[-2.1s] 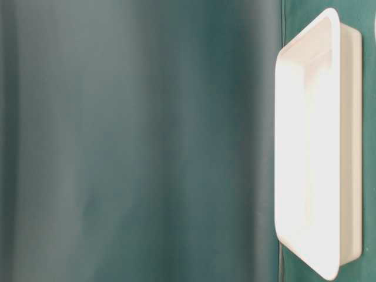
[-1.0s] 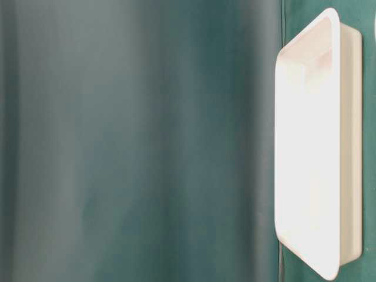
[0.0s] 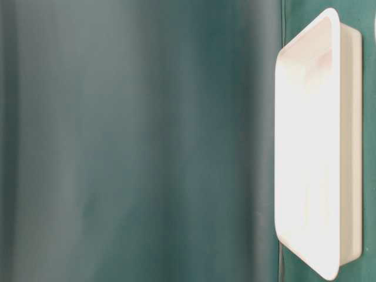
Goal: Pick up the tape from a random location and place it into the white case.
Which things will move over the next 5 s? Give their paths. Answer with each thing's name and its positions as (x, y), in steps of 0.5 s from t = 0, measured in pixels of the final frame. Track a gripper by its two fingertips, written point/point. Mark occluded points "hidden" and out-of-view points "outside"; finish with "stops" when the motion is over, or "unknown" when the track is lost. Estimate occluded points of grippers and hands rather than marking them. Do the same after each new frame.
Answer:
robot's left gripper: outside outside (115, 249)/(95, 280) (155, 239)/(148, 264) (211, 242)/(219, 265) (213, 239)/(221, 262) (214, 239)/(223, 263) (214, 239)/(223, 262) (280, 241)/(309, 264) (332, 239)/(375, 260) outside

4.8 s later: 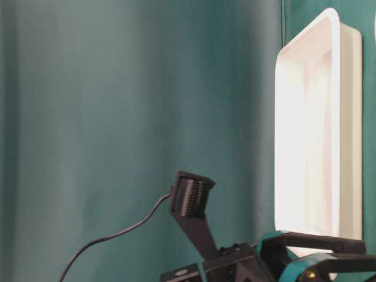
teal tape roll: hidden hidden hidden hidden hidden (182, 273) (164, 274) (150, 275) (149, 276) (156, 271) (166, 261)
robot's left gripper: (359, 242)/outside outside outside outside (346, 273)/(356, 280) (233, 267)/(236, 274) (154, 270)/(152, 278) (152, 270)/(150, 278) (152, 271)/(150, 279) (155, 268)/(154, 275) (163, 251)/(162, 251)

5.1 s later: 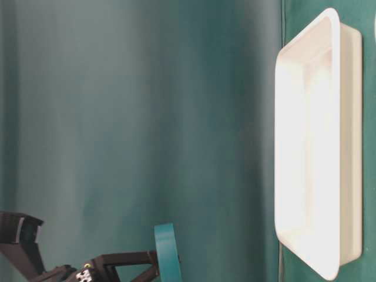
teal tape roll: (168, 259) (173, 246) (180, 185) (183, 150) (186, 147) (187, 148) (187, 148) (225, 150) (276, 153) (304, 149) (304, 148)
robot's left gripper: (165, 252)/(164, 251) (169, 248)/(169, 246) (177, 181)/(177, 178) (180, 147)/(181, 144) (181, 148)/(181, 144) (181, 148)/(181, 145) (181, 148)/(181, 145) (219, 151)/(221, 147) (274, 156)/(277, 152) (292, 151)/(296, 147) (288, 153)/(298, 143)

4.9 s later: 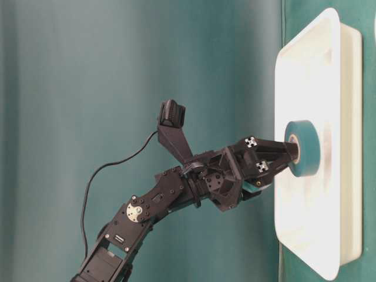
teal tape roll: (303, 148) (310, 147) (318, 146) (322, 145) stops
robot's left gripper: (291, 151)/(296, 146) (286, 159)/(304, 139) (250, 160)/(263, 141) (223, 171)/(231, 154) (245, 152)/(262, 146) (220, 175)/(232, 175) (153, 237)/(149, 254) outside outside outside outside

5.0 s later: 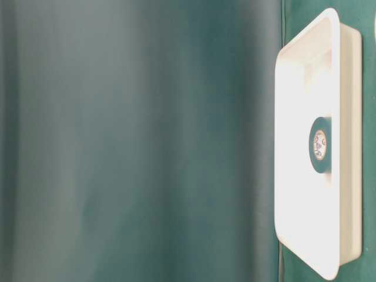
robot's right gripper: outside outside outside outside outside/(132, 26) outside/(130, 77) outside/(229, 70) outside/(276, 63) outside/(276, 62) outside/(275, 62) outside/(272, 66)

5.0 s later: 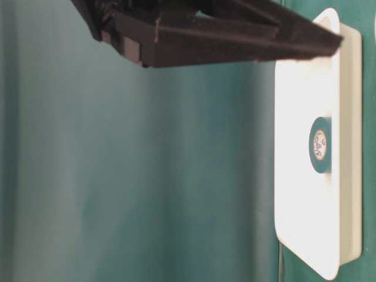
red tape roll: hidden hidden hidden hidden hidden hidden hidden (327, 74) (181, 50) (121, 35) (122, 33)
robot's right gripper: outside/(271, 67) outside outside outside outside outside outside (302, 13)/(279, 66) outside/(95, 23) outside/(73, 8) outside/(76, 9)

